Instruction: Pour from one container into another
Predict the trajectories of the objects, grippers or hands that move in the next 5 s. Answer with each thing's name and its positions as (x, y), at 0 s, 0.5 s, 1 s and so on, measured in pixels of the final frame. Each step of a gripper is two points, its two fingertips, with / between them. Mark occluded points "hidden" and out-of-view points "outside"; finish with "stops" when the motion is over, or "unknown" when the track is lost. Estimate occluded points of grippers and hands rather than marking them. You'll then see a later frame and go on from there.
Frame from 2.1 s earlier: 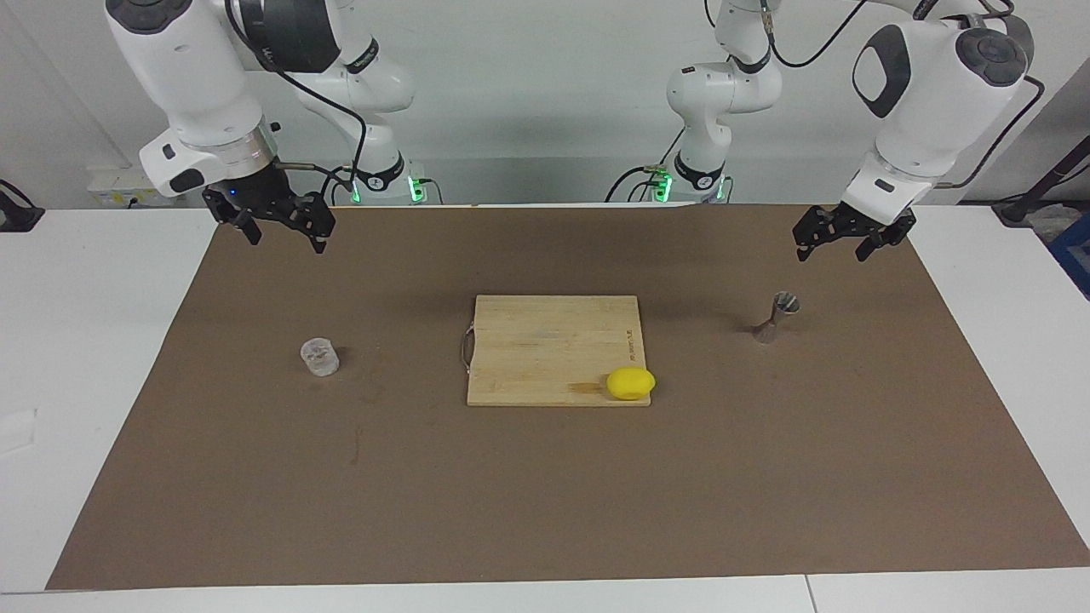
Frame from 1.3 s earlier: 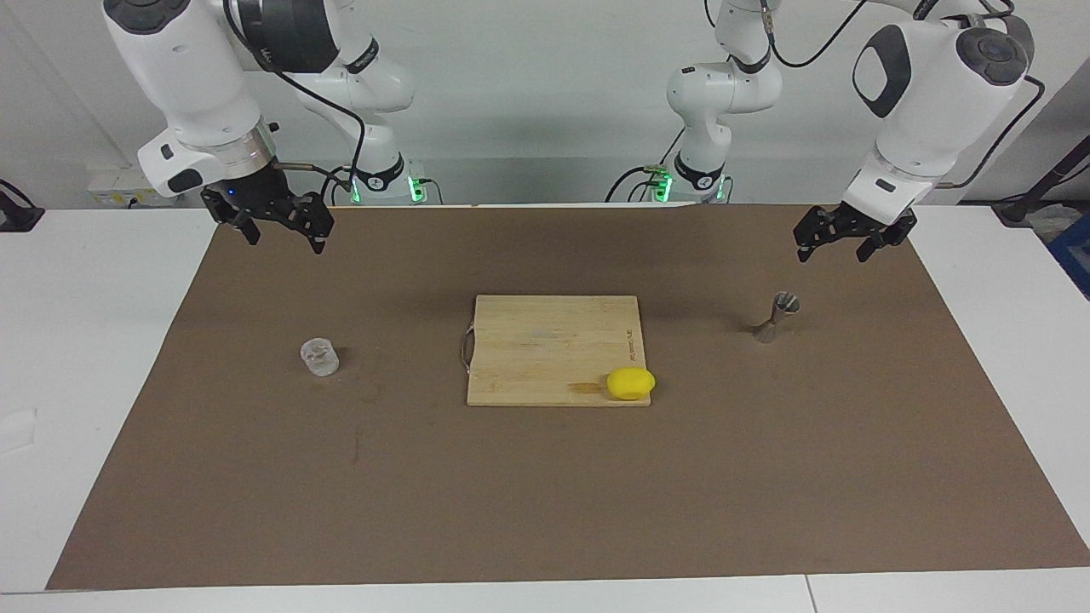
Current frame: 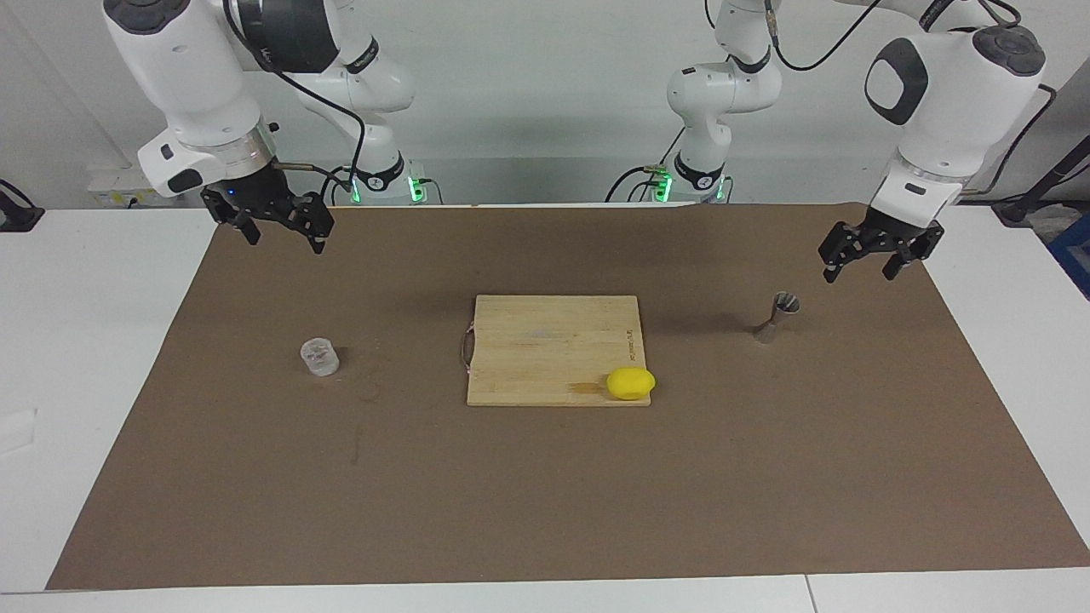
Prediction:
robot's left gripper: (835, 280)/(890, 277) (843, 310)/(895, 305) (858, 318)/(909, 310) (831, 293)/(878, 285) (845, 278)/(888, 286) (845, 276)/(882, 309) (809, 282)/(834, 323) (807, 268)/(830, 307) (798, 287)/(824, 324) (790, 286)/(814, 324) (778, 289)/(804, 327)

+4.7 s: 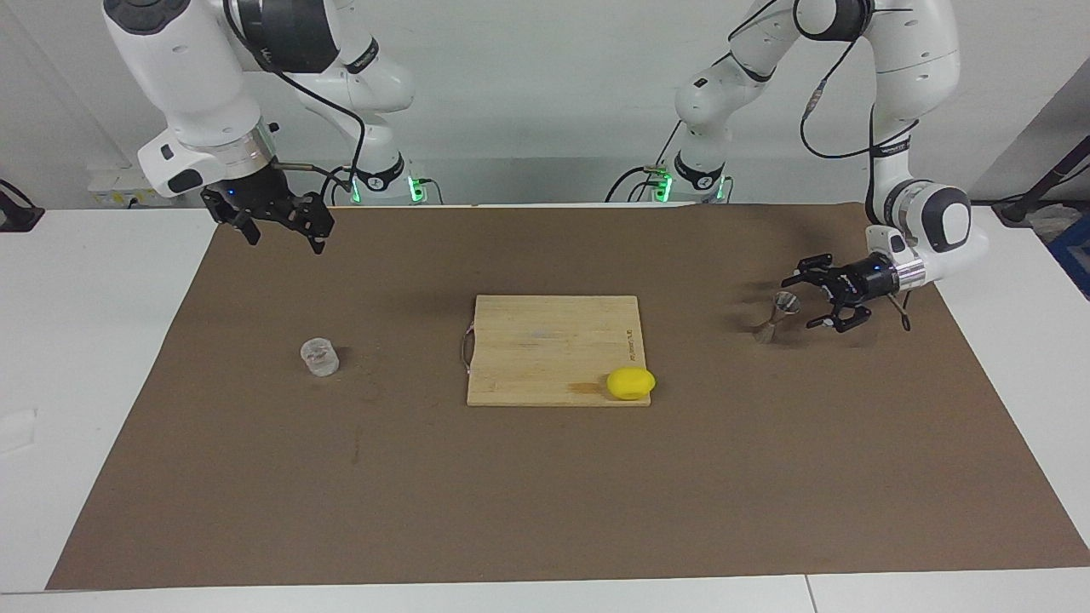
metal jigger: (777, 317) (777, 317) (777, 317) (777, 317) (770, 316) (732, 311) (663, 311) (590, 318) (544, 328) stops
robot's left gripper: (786, 286)/(810, 324) (778, 290)/(803, 328) (776, 290)/(800, 328) (775, 294)/(795, 326) (776, 301)/(789, 322) (743, 289)/(752, 312) (662, 285)/(668, 309) (577, 297)/(584, 322) (529, 308)/(539, 329) (530, 315)/(541, 335) (532, 306)/(552, 342)
robot's right gripper: (258, 240)/(318, 248) (258, 240)/(318, 248) (258, 240)/(318, 248) (258, 240)/(318, 248) (258, 240)/(318, 248) (258, 240)/(318, 248) (258, 240)/(318, 248) (258, 240)/(318, 248) (253, 241)/(313, 250) (265, 246)/(309, 269) (285, 275)/(296, 313)

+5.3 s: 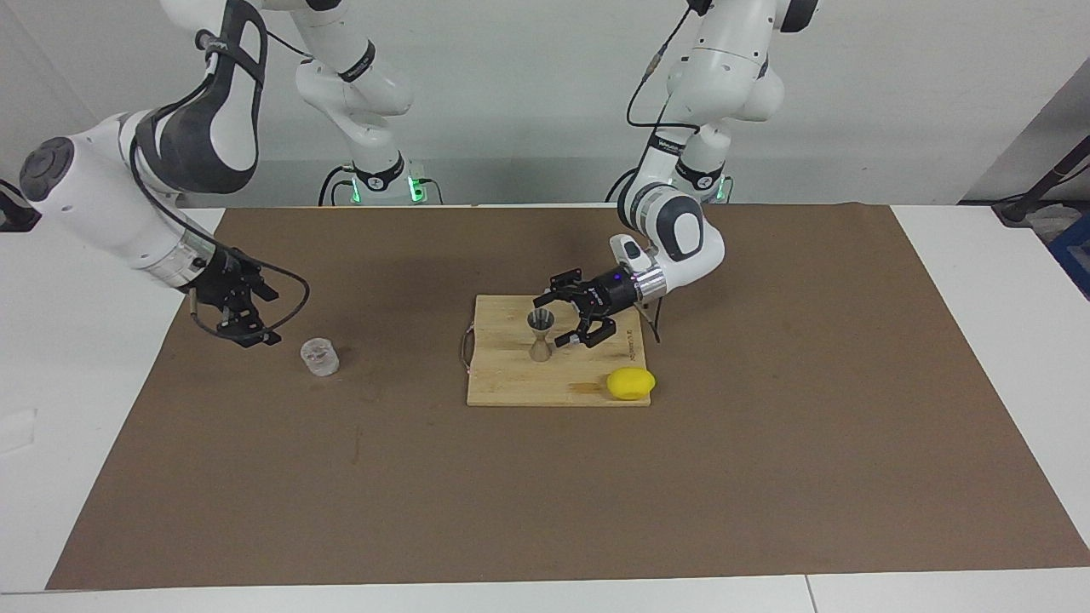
small clear cup: (318, 356) (318, 356) (318, 356) (318, 356) (318, 356) (318, 356) (320, 355) (337, 349) (373, 343) (420, 340) (474, 331)
robot's left gripper: (536, 307)/(557, 343) (566, 306)/(587, 340) (623, 302)/(643, 333) (684, 284)/(697, 318) (754, 260)/(770, 302) (815, 235)/(848, 273) (797, 189)/(843, 218) (803, 187)/(852, 201) (816, 194)/(868, 203) (800, 195)/(857, 202) (812, 208)/(870, 212)
robot's right gripper: (274, 298)/(277, 338) (275, 331)/(272, 371) (290, 341)/(289, 379) (307, 343)/(306, 380) (318, 342)/(319, 377) (325, 343)/(325, 377) (327, 349)/(326, 371) (345, 344)/(345, 366) (386, 338)/(385, 361) (452, 337)/(451, 361) (489, 326)/(488, 349)

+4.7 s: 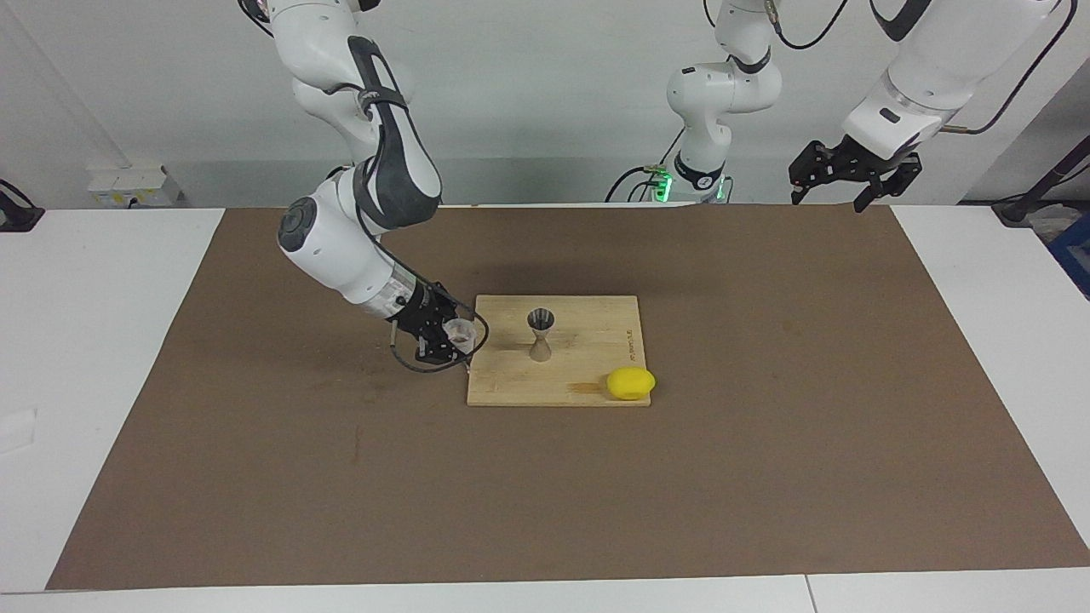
small clear cup: (458, 335) (490, 326) (516, 319) (516, 320) (513, 324) (513, 324) (513, 324) (513, 324) (513, 324) (509, 325) (489, 330)
robot's left gripper: (804, 203)/(861, 209) (815, 207)/(872, 209) (817, 207)/(875, 207) (820, 207)/(877, 207) (832, 211)/(889, 209) (838, 212)/(894, 209) (819, 212)/(876, 211) (806, 213)/(863, 210) (807, 214)/(864, 211) (807, 214)/(864, 211) (792, 215)/(847, 207)
robot's right gripper: (474, 331)/(473, 355) (503, 321)/(504, 344) (507, 320)/(511, 342) (509, 319)/(515, 340) (509, 319)/(518, 339) (507, 321)/(518, 339) (507, 321)/(519, 338) (506, 321)/(519, 339) (510, 319)/(520, 337) (506, 320)/(514, 340) (481, 330)/(483, 352)

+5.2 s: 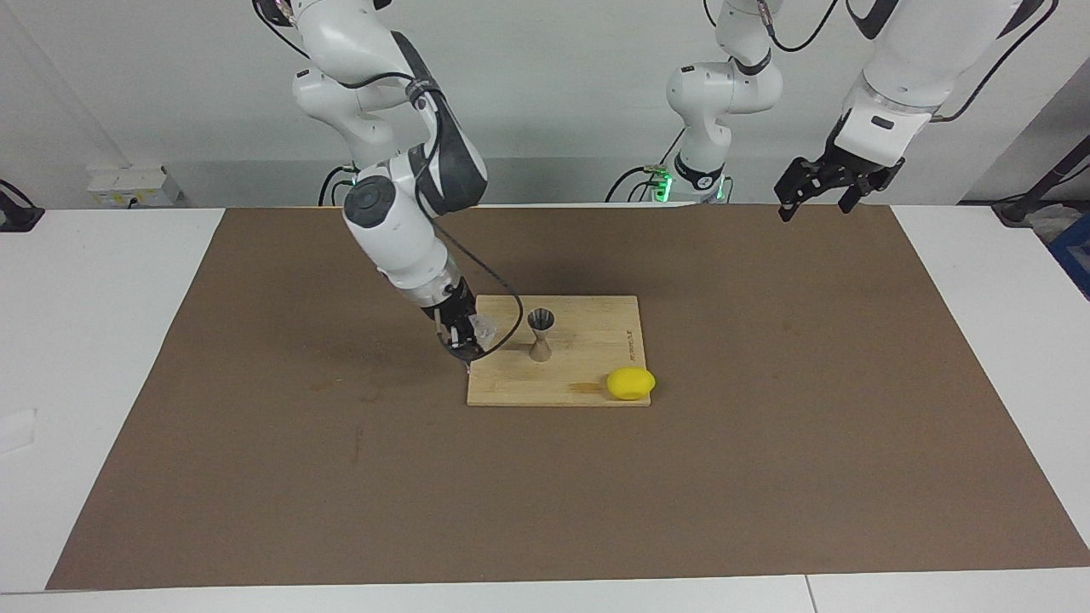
small clear cup: (477, 334) (378, 349) (355, 348) (346, 351) stops
robot's left gripper: (785, 215)/(839, 207) (807, 208)/(867, 206) (817, 204)/(877, 203) (820, 201)/(880, 200) (813, 200)/(873, 200) stops
robot's right gripper: (453, 338)/(452, 361) (383, 347)/(381, 369) (363, 347)/(360, 368) (354, 345)/(351, 368) (348, 334)/(341, 374) (327, 324)/(323, 363) (354, 300)/(372, 332) (350, 289)/(392, 306) (299, 264)/(354, 274) (273, 244)/(332, 250) (274, 245)/(333, 250)

